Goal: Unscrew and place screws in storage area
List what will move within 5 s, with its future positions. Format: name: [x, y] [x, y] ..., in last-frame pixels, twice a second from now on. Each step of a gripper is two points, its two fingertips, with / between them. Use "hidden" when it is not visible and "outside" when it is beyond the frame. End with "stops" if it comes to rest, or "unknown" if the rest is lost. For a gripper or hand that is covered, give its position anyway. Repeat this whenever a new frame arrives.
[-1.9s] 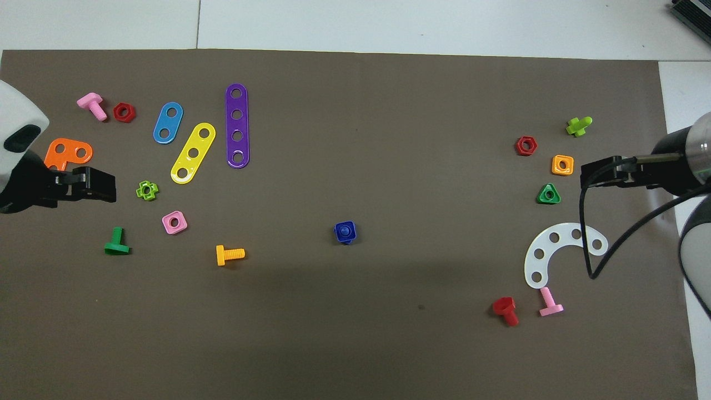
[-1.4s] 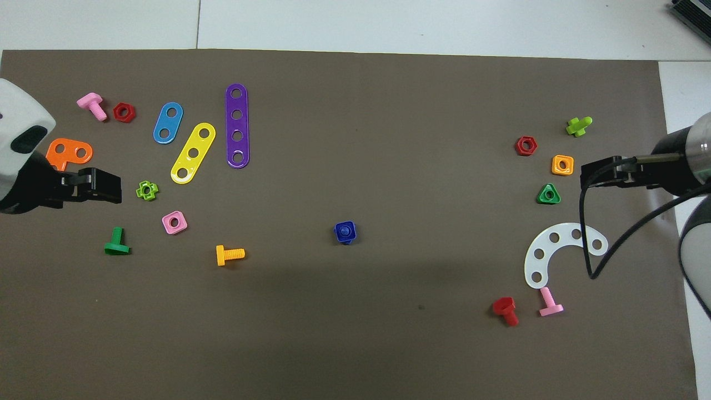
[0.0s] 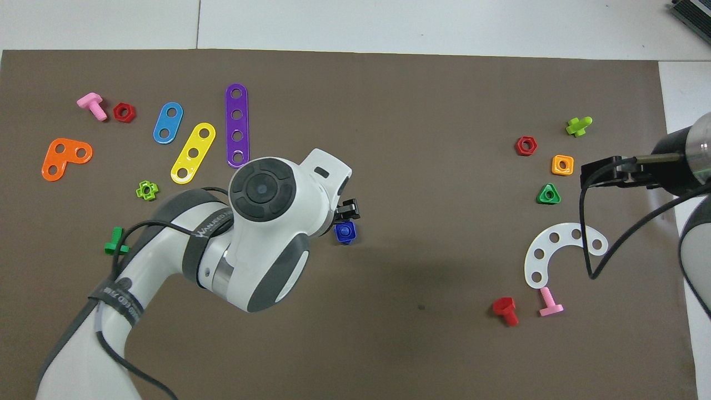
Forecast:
blue square nut: [345, 231] hidden hidden hidden hidden hidden [278, 205] [239, 197] stops
robot's left gripper: [345, 215]/[309, 223] [361, 221]/[328, 225] [359, 224]/[332, 226] [356, 226]/[334, 227] [354, 227]/[334, 227] [344, 211]/[323, 213] [288, 198]/[266, 199] [246, 192]/[227, 192] [255, 195]/[216, 192] [240, 204]/[197, 200] [175, 212]/[128, 210]
robot's right gripper: [651, 181]/[587, 181] [651, 181]/[587, 181] [651, 181]/[587, 181] [651, 181]/[587, 181] [651, 181]/[587, 181] [651, 181]/[587, 181] [645, 184]/[582, 184] [541, 192]/[487, 193] [459, 215]/[411, 214] [384, 231]/[342, 228] [362, 242]/[324, 241]

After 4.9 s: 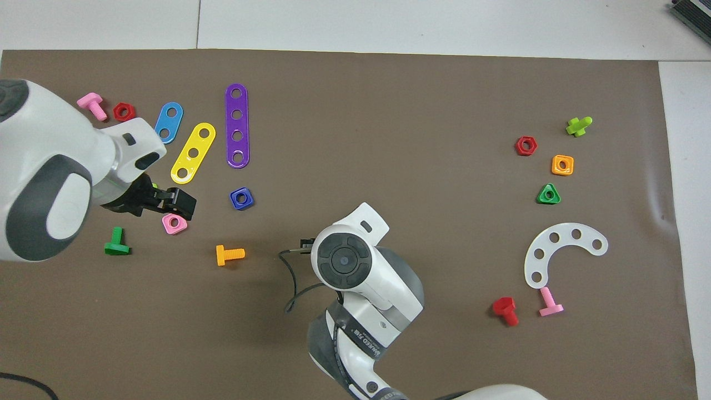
blue triangle-head screw: hidden hidden hidden hidden [461, 185] [493, 190] [497, 197] stops
robot's left gripper: [187, 213]/[141, 210] [118, 208]/[65, 213] [93, 198]/[32, 207] [88, 199]/[27, 208] stops
robot's right gripper: [361, 243]/[323, 242] [365, 234]/[333, 235] [354, 230]/[345, 230] [420, 183]/[412, 182] [468, 182]/[460, 181] [509, 188]/[500, 187] [524, 189]/[498, 188] [559, 154]/[513, 150] [620, 137]/[561, 129] [658, 181]/[594, 173] [658, 181]/[594, 173]

